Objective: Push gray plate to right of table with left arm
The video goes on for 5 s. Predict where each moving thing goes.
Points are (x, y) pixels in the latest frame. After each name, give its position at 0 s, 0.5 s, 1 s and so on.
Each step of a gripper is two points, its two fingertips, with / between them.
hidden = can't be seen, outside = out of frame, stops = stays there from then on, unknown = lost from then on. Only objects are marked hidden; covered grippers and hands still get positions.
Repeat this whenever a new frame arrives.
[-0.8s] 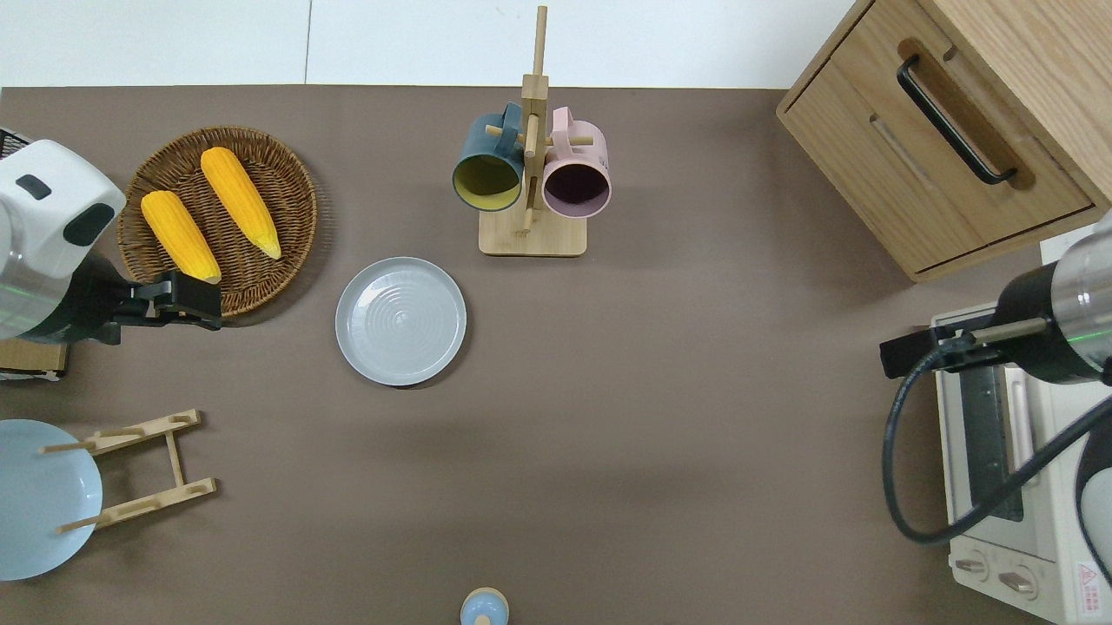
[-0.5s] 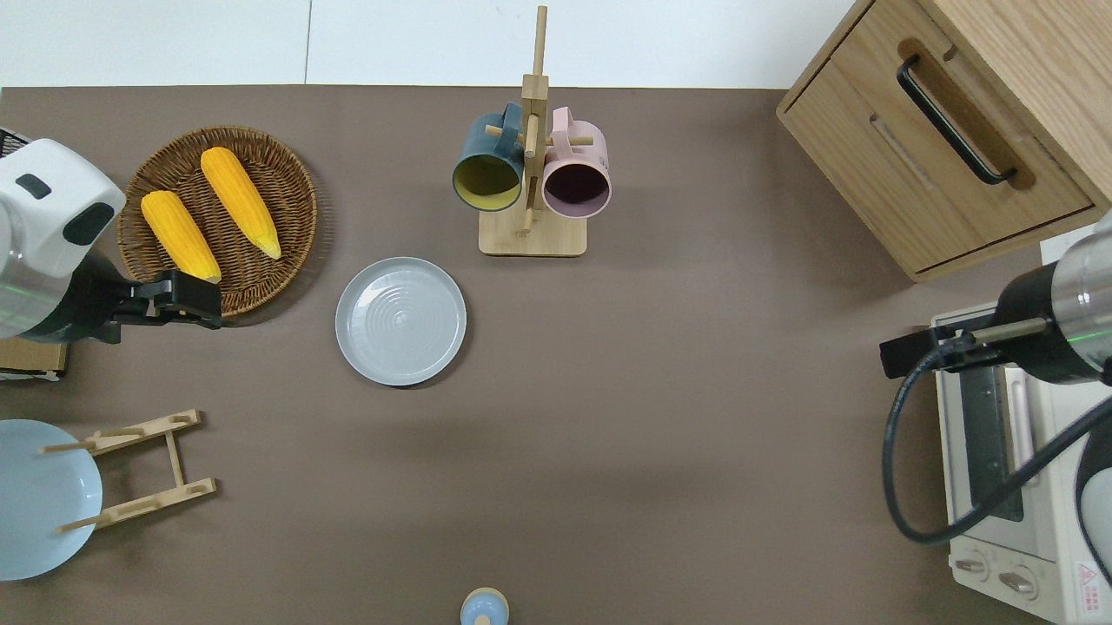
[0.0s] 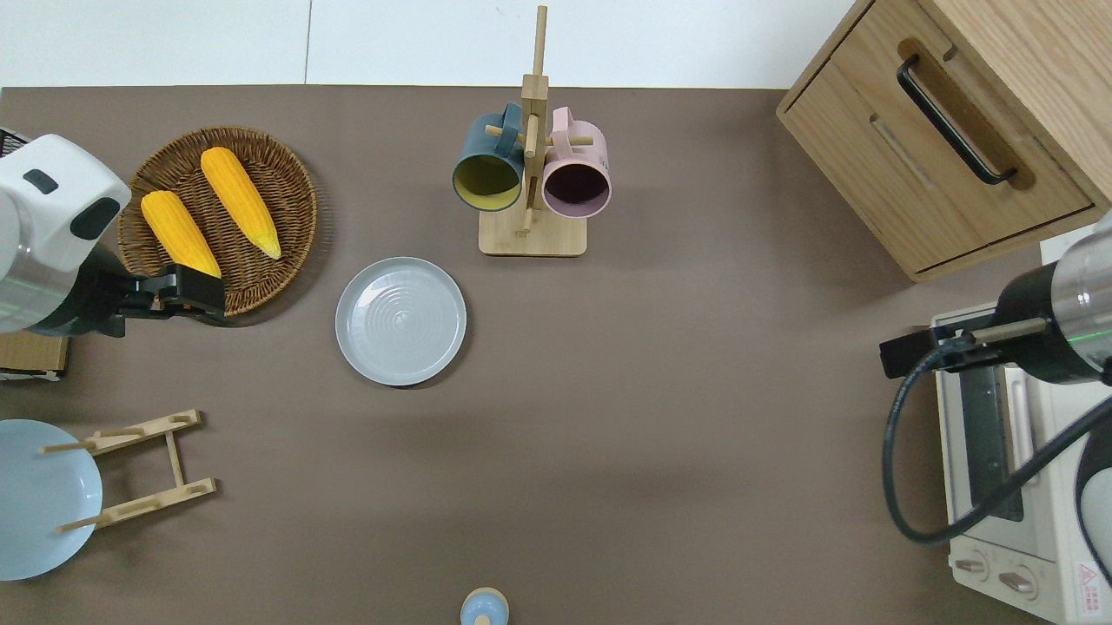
left gripper: (222, 285)/(222, 314) (239, 273)/(239, 301) (273, 265)/(272, 291) (324, 272)/(320, 296) (363, 288)/(357, 310) (372, 297)/(368, 319) (369, 298)/(364, 322) (372, 300)/(361, 323) (372, 301)/(361, 323) (373, 302)/(363, 323) (381, 302)/(371, 323)

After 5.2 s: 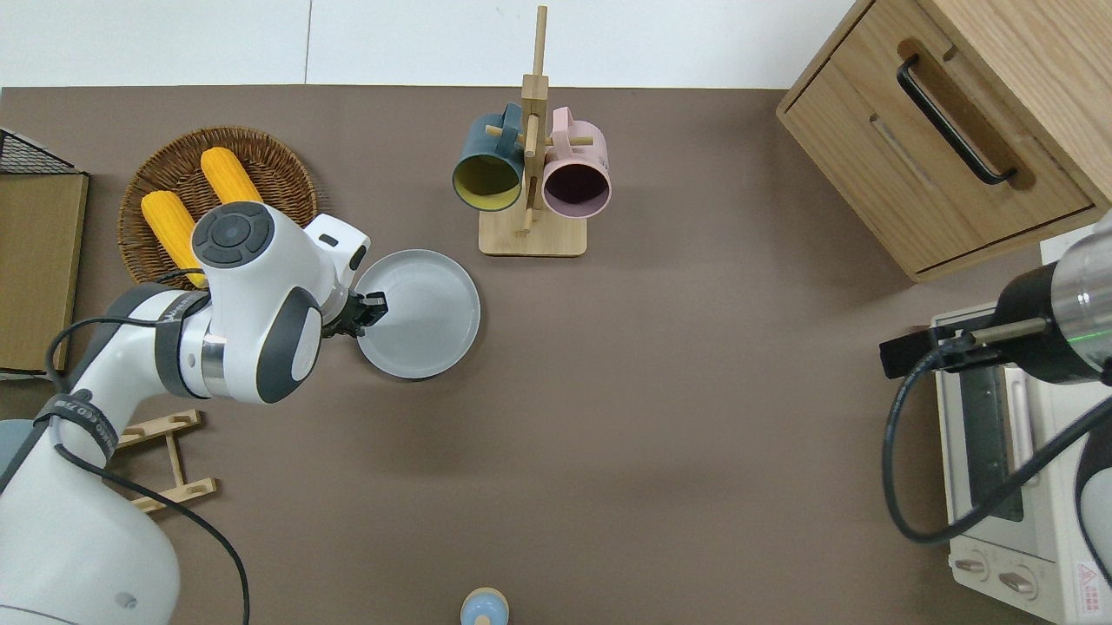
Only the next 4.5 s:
gray plate: (417, 314) (452, 319) (513, 334) (589, 366) (619, 382) stops
left gripper: (386, 302)/(375, 323) (428, 308)/(414, 327) (495, 328)/(479, 345) (577, 364)/(560, 378) (609, 382)/(592, 394) (615, 384)/(598, 396) (615, 382)/(598, 394) (511, 314)/(508, 339) (338, 294)/(336, 324) (200, 302)/(198, 333)

